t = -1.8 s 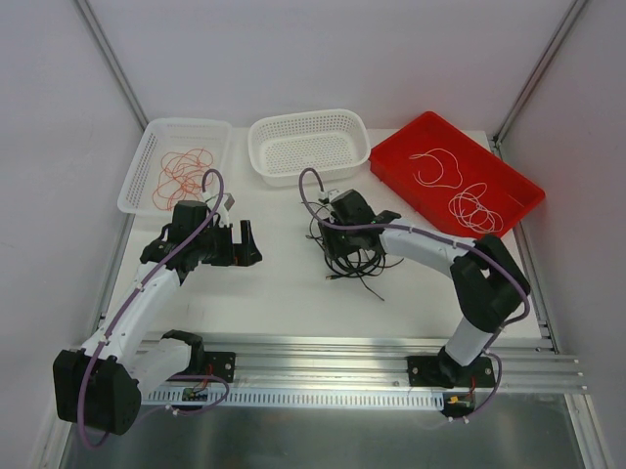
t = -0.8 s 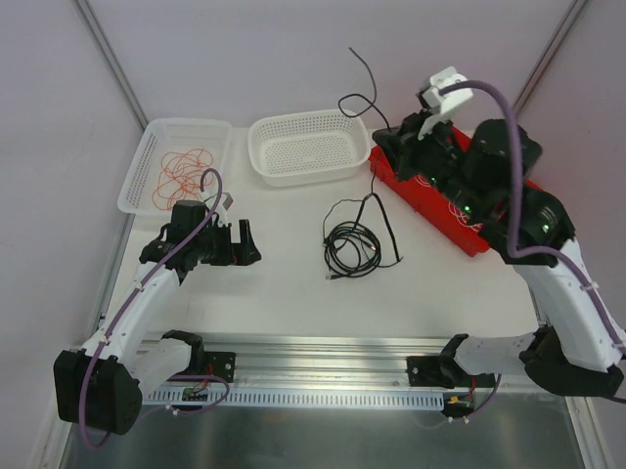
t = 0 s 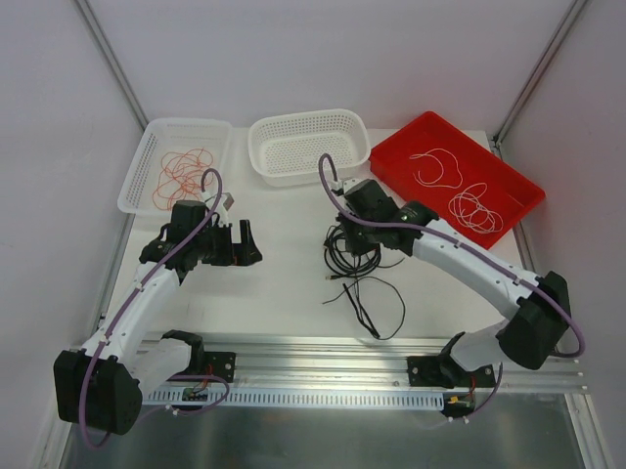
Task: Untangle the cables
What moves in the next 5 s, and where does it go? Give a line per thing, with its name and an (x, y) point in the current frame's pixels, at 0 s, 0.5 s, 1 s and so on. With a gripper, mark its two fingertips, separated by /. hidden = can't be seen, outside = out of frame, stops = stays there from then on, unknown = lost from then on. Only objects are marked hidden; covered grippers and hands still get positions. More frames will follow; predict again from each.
thin black cable: (362, 291) (350, 268) (342, 251) (325, 220) (309, 182) (275, 145) (267, 120) (266, 76) (270, 101) (288, 124) (302, 139)
flat black cable: (363, 283) (353, 281) (343, 284) stops
robot's left gripper: (232, 255)/(261, 255) (264, 245)/(287, 252) (314, 266)/(336, 277) (322, 240)/(323, 241) (286, 158)/(287, 158) (257, 78)/(259, 79) (249, 38)/(250, 38) (257, 6)/(258, 6) (267, 38)/(267, 38) (289, 67)/(290, 68) (304, 119)/(305, 119)
robot's right gripper: (349, 247)/(349, 247) (333, 217)/(333, 217) (338, 213)/(338, 213) (360, 218)/(382, 219) (396, 232)/(429, 234) (394, 249)/(429, 251) (384, 248)/(418, 249) (379, 252)/(413, 252) (377, 257)/(410, 256) stops

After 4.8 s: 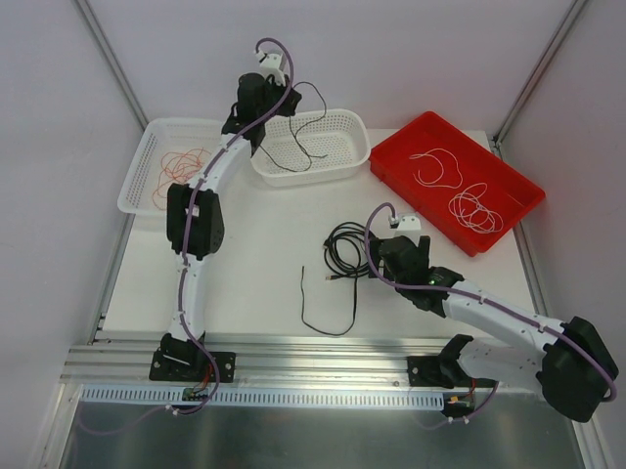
thin black cable: (298, 136) (305, 144) (306, 147) (303, 147) stops
flat black cable: (342, 288) (342, 288) (342, 288) (342, 288) (342, 288) (342, 288) (342, 288) (342, 288) (342, 287) (336, 262) (315, 173)
robot's left gripper: (300, 95)/(300, 95) (304, 133)/(304, 133) (293, 150)/(301, 147) (268, 119)/(296, 111) (302, 169)/(334, 171) (335, 253)/(366, 263) (340, 264)/(359, 267) (349, 275)/(360, 276) (355, 282)/(356, 283) (346, 220)/(347, 220) (307, 99)/(308, 100)
robot's right gripper: (375, 259)/(408, 258) (374, 261)/(407, 259) (374, 261)/(406, 259) (374, 258)/(406, 256) (385, 258)/(419, 257) (404, 263)/(441, 267) (411, 272)/(447, 276) (414, 274)/(449, 279) (415, 274)/(450, 280) (414, 276)/(449, 281) (407, 278)/(441, 282)

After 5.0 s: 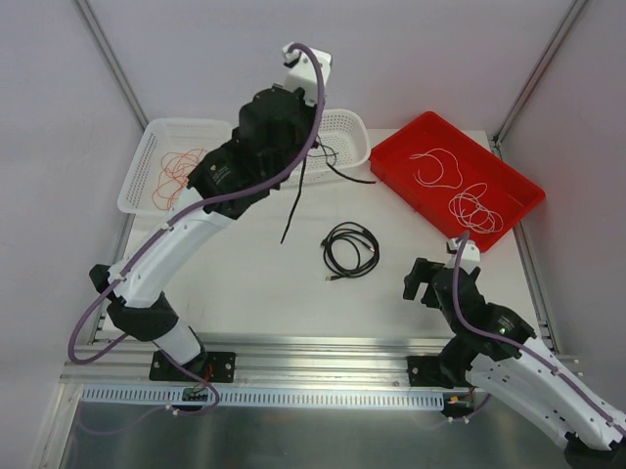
flat black cable: (317, 176) (283, 135) (284, 121) (283, 138) (296, 142) (305, 149) (300, 157) stops
robot's left gripper: (311, 105)/(312, 105) (281, 55)/(282, 55) (273, 21)/(274, 21) (292, 79)/(292, 79) (305, 58)/(306, 58) (315, 79)/(315, 79) (294, 128)/(299, 130) (286, 146)/(313, 152) (259, 204)/(291, 204) (222, 244)/(257, 247) (217, 250)/(252, 254)
robot's right gripper: (407, 278)/(442, 282) (397, 279)/(432, 282) (388, 281)/(423, 282) (387, 284)/(421, 284) (387, 283)/(421, 283) (387, 282)/(421, 283) (387, 283)/(421, 283) (387, 284)/(421, 284) (375, 269)/(408, 266) (343, 252)/(356, 248) (327, 260)/(334, 257)

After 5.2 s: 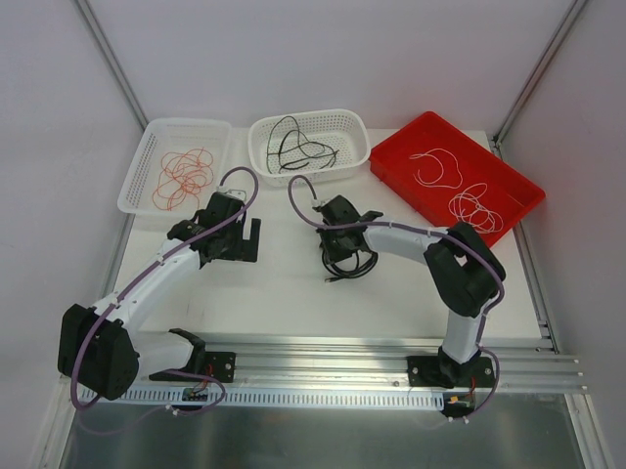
thick black cable with plugs: (349, 252) (346, 260) (342, 266) (339, 271) (339, 271) (338, 267) (344, 248) (350, 233) (354, 251) (355, 267) (355, 279)
thick black cable with plugs: (349, 251) (346, 259) (342, 265) (339, 270) (339, 270) (337, 268) (334, 260) (333, 256) (341, 276) (340, 294) (339, 307)
robot's left gripper: (217, 250)/(252, 254) (217, 250)/(252, 254) (218, 250)/(252, 254) (218, 250)/(252, 254) (218, 250)/(252, 254) (218, 250)/(252, 254) (218, 250)/(253, 254) (224, 250)/(258, 253) (273, 258)/(299, 261) (304, 262)/(323, 264) (330, 273)/(340, 275)
robot's right gripper: (328, 260)/(330, 260) (330, 237)/(332, 236) (327, 254)/(330, 253) (344, 259)/(358, 255) (364, 261)/(372, 260) (363, 265)/(363, 265) (358, 208)/(358, 208) (392, 175)/(392, 175) (383, 200)/(383, 200) (387, 212)/(387, 212) (387, 216)/(387, 216)

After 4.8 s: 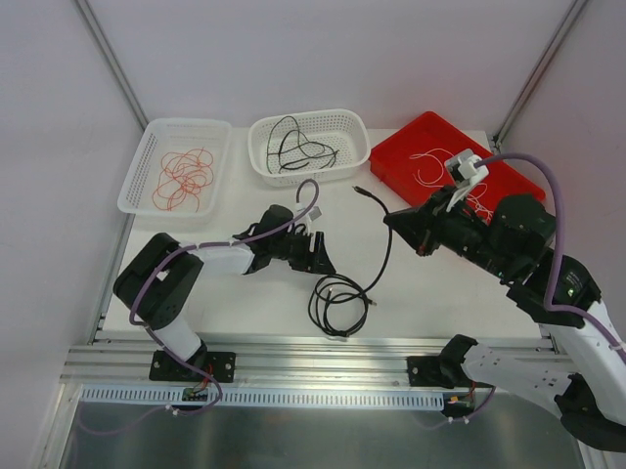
thick black cable with plugs: (355, 278) (357, 281) (360, 282) (364, 258) (363, 246) (369, 268) (359, 282) (326, 288) (322, 288) (323, 285) (345, 260)
thick black cable with plugs: (338, 306) (341, 310) (341, 307) (299, 251) (256, 218) (240, 249) (239, 265) (245, 260) (246, 260) (246, 259) (258, 245)
robot's left gripper: (324, 269)/(336, 271) (334, 277)/(341, 278) (336, 284)/(337, 284) (288, 223)/(289, 224) (192, 187)/(193, 187) (144, 218)/(145, 217) (169, 240)/(169, 240) (185, 240)/(186, 239) stops
robot's right gripper: (388, 215)/(388, 215) (388, 217)/(388, 217) (395, 218)/(395, 218) (455, 230)/(456, 230) (469, 242)/(469, 242) (493, 253)/(493, 253) (456, 261)/(461, 262) (368, 264)/(387, 259) (286, 287)/(296, 281) (276, 298)/(282, 296) (299, 258)/(299, 258)

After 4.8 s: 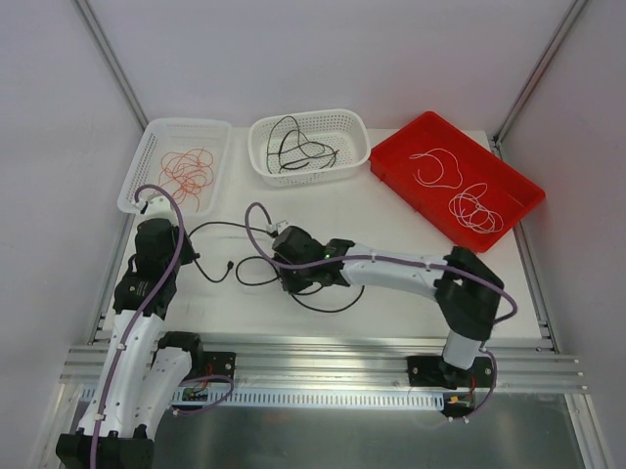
thick black cable with plugs: (326, 278) (384, 223) (432, 240) (476, 246) (409, 248) (381, 240) (362, 221) (356, 243) (352, 250) (349, 246) (351, 244)
thick black cable with plugs: (246, 256) (280, 224) (288, 239) (305, 243) (301, 267) (321, 283) stops
robot's left gripper: (186, 240)/(187, 240) (180, 243)/(181, 243) (161, 250)/(162, 250) (152, 257)/(153, 256) (183, 246)/(208, 237) (237, 247)/(263, 245) (281, 250)/(303, 255) (331, 254)/(354, 268) (347, 256)/(373, 277) (336, 246)/(365, 263) (355, 252)/(357, 253)
robot's right gripper: (286, 285)/(286, 285) (385, 218)/(385, 218) (444, 230)/(445, 230) (491, 232)/(491, 232) (406, 237)/(406, 237) (377, 228)/(377, 228) (367, 217)/(367, 217) (351, 235)/(352, 235) (355, 230)/(355, 230) (353, 230)/(353, 230) (349, 228)/(350, 228)

